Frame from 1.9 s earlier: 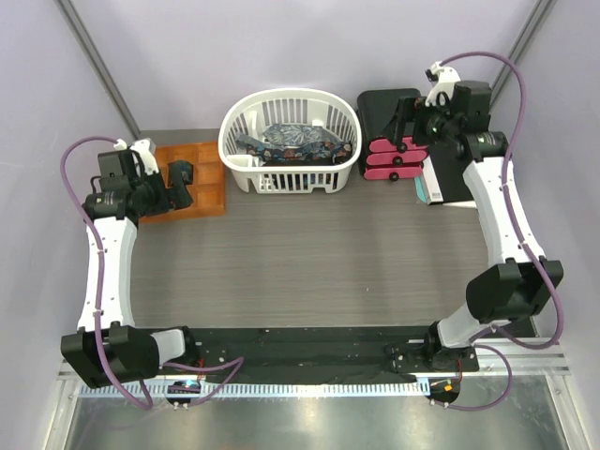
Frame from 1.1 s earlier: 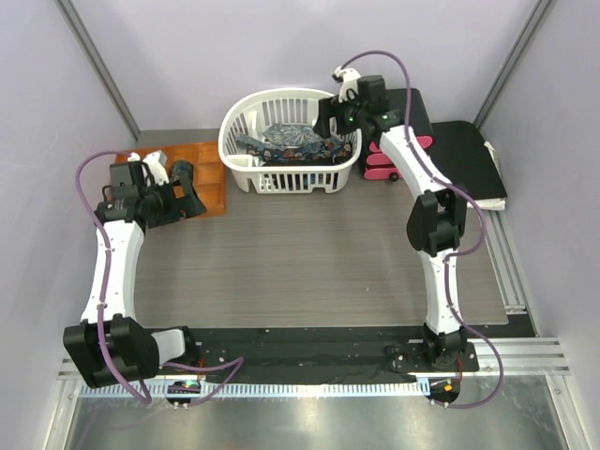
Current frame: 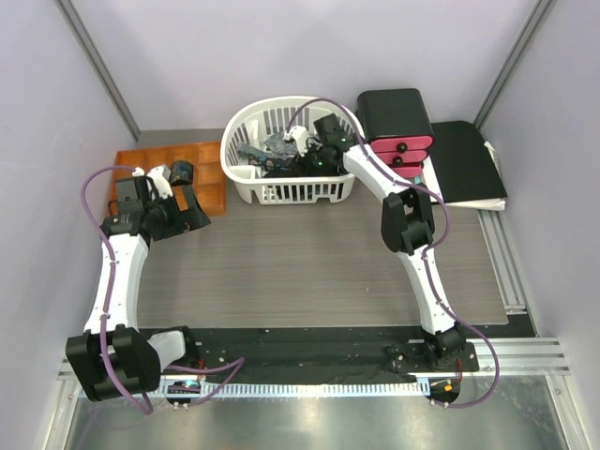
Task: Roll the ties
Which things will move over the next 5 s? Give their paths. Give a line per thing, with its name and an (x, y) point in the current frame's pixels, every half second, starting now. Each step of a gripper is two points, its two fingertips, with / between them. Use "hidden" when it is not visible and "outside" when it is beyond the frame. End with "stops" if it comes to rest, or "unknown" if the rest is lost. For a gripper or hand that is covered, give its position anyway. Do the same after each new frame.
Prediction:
black tie: (303, 170) (305, 167) (307, 107) (347, 69) (374, 104) (369, 194) (330, 256) (311, 285) (311, 285) (316, 275) (323, 268)
robot's left gripper: (179, 228)/(208, 219) (181, 227)/(210, 219) (207, 208)/(234, 220) (267, 189)/(286, 206) (269, 175)/(292, 189) (234, 201)/(259, 229) (228, 243)/(246, 273) (237, 269)/(242, 299) (268, 290)/(259, 316) (254, 289)/(253, 292) (211, 276)/(211, 286)
robot's right gripper: (298, 186)/(307, 173) (305, 168)/(305, 168) (309, 74)/(310, 74) (351, 26)/(352, 26) (396, 48)/(397, 48) (350, 170)/(351, 170) (270, 236)/(271, 236) (296, 243)/(303, 237) (341, 291)/(349, 282) (359, 284)/(359, 284) (393, 266)/(396, 262)

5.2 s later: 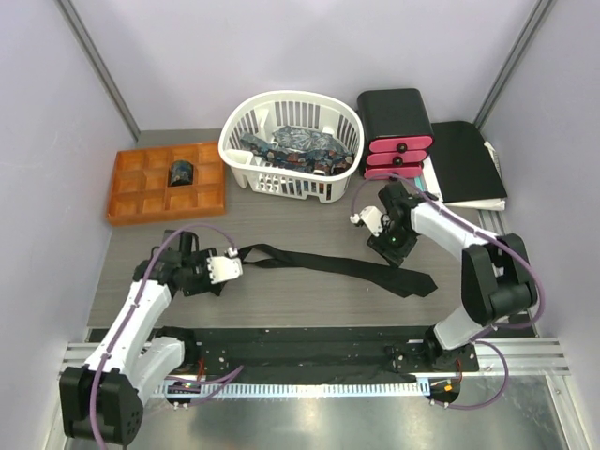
black tie: (325, 266) (325, 266) (319, 265) (301, 283) (298, 278) (298, 270) (300, 277) (301, 277) (309, 269) (324, 259) (329, 262)
robot's left gripper: (199, 266)/(203, 284) (206, 243)/(217, 274) (209, 257)/(220, 285) (254, 246)/(257, 280) (319, 273)/(314, 302) (329, 286)/(329, 287) (326, 284)/(327, 284) (323, 274)/(330, 279) (261, 237)/(276, 254) (196, 280)/(211, 304) (214, 272)/(221, 284)
robot's right gripper: (393, 267)/(400, 256) (391, 291)/(397, 274) (394, 285)/(394, 285) (364, 300)/(364, 300) (354, 286)/(354, 286) (362, 280)/(363, 277) (377, 272)/(383, 262) (373, 275)/(380, 263) (390, 266)/(393, 262) (420, 272)/(421, 270) (422, 272)/(423, 271)

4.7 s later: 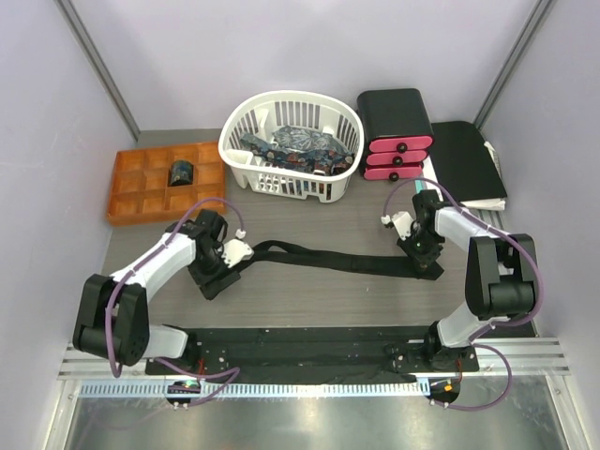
robot's left gripper: (200, 276)/(213, 297) (211, 273)/(211, 275) (197, 255)/(198, 267) (204, 246)/(211, 275) (216, 258)/(220, 286) (215, 261)/(216, 271) (213, 259)/(214, 270) (211, 252)/(214, 274) (196, 208)/(214, 237) (195, 237)/(204, 263) (201, 255)/(203, 276)
robot's right gripper: (420, 272)/(422, 270) (426, 272)/(427, 271) (429, 272)/(430, 271) (404, 254)/(413, 242) (369, 270)/(373, 249) (376, 280)/(378, 260) (419, 283)/(421, 262) (422, 276)/(422, 257) (391, 217)/(406, 191) (315, 247)/(327, 228) (296, 258)/(300, 253)

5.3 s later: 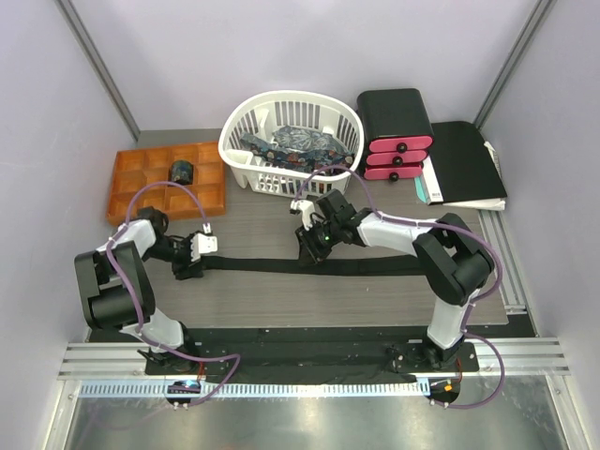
black tie: (333, 267) (333, 267) (339, 268) (348, 268) (352, 268) (356, 268) (363, 267) (369, 266) stops
robot's left gripper: (202, 258)/(203, 276) (206, 260)/(206, 268) (228, 260)/(227, 266) (248, 258)/(248, 263) (251, 261)/(251, 265) (256, 259)/(256, 264) (283, 268)/(282, 272) (289, 267)/(289, 271) (285, 261)/(286, 264) stops
robot's right gripper: (299, 263)/(302, 261) (301, 266)/(303, 265) (288, 256)/(293, 253) (286, 250)/(291, 250) (319, 252)/(321, 252) (329, 271)/(330, 272) (326, 269)/(327, 269) (322, 255)/(326, 256) (320, 247)/(325, 244) (321, 207)/(324, 205) (332, 195)/(337, 193)

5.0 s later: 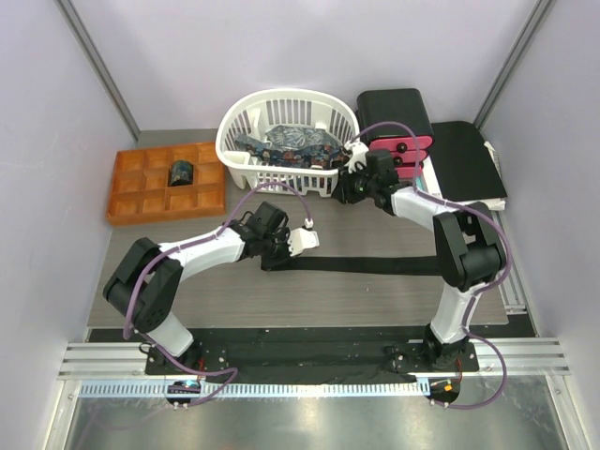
robot's left gripper: (284, 259)/(284, 261) (283, 255)/(284, 258) (283, 257)/(284, 260) (283, 259)/(284, 261) (283, 260)/(283, 263) (282, 260)/(283, 263) (282, 260)/(283, 264) (265, 248)/(268, 265) (264, 261)/(265, 274) (279, 260)/(279, 268) (282, 260)/(282, 267)
robot's right gripper: (332, 195)/(337, 193) (312, 240)/(319, 240) (300, 251)/(307, 254) (293, 253)/(299, 257) (292, 257)/(295, 259) (292, 257)/(294, 259) (293, 259)/(293, 259) (294, 259)/(294, 259) (294, 259)/(294, 259) (293, 258)/(293, 258) (295, 259)/(299, 261)

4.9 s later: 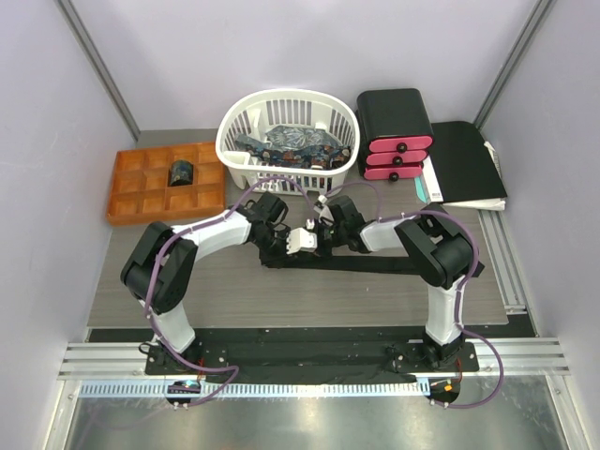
robot's left gripper: (282, 260)/(282, 267) (282, 260)/(282, 266) (282, 258)/(282, 267) (281, 256)/(280, 264) (280, 257)/(280, 262) (280, 257)/(280, 262) (280, 257)/(280, 262) (280, 257)/(279, 262) (280, 256)/(279, 265) (272, 251)/(271, 267) (273, 244)/(272, 265)
robot's right gripper: (293, 257)/(296, 259) (293, 255)/(300, 258) (294, 259)/(295, 260) (294, 260)/(298, 261) (315, 240)/(322, 243) (307, 242)/(311, 247) (292, 244)/(297, 248) (288, 249)/(292, 253) (290, 255)/(290, 255) stops

